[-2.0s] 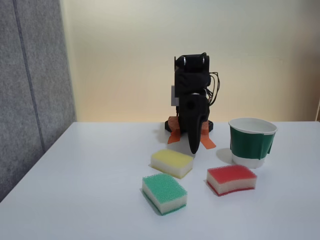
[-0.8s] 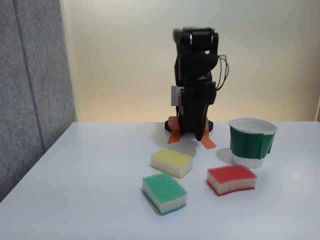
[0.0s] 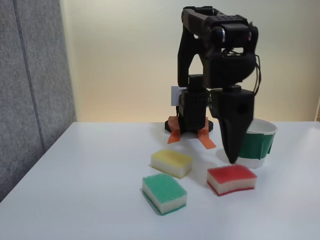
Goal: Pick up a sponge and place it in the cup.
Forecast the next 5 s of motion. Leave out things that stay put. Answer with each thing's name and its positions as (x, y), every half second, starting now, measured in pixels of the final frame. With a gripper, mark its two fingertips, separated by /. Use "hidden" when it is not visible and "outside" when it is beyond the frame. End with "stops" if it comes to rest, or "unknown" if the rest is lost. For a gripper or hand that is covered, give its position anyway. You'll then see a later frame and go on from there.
red sponge: (231, 180) (231, 180) (231, 180) (231, 180) (230, 180) (229, 177) (242, 130) (278, 102) (261, 104) (266, 109) (253, 115)
black robot gripper: (233, 163)/(231, 161) (239, 164)/(237, 162) (246, 168)/(215, 149) (242, 186)/(214, 162) (235, 187)/(220, 168) (230, 182)/(222, 167) (243, 136)/(235, 125) (283, 107)/(267, 102) (266, 107)/(252, 103) (273, 111)/(258, 107) (263, 116)/(239, 113)

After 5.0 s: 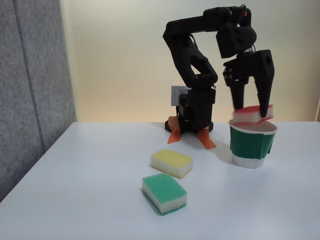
red sponge: (253, 115) (247, 115) (242, 115) stops
green and white paper cup: (251, 143) (246, 141) (242, 140) stops
black robot gripper: (263, 116)/(239, 113) (271, 104)/(239, 107) (273, 93)/(242, 100) (215, 93)/(193, 89) (192, 129)/(190, 126) (193, 143)/(192, 141) (194, 152)/(193, 150) stops

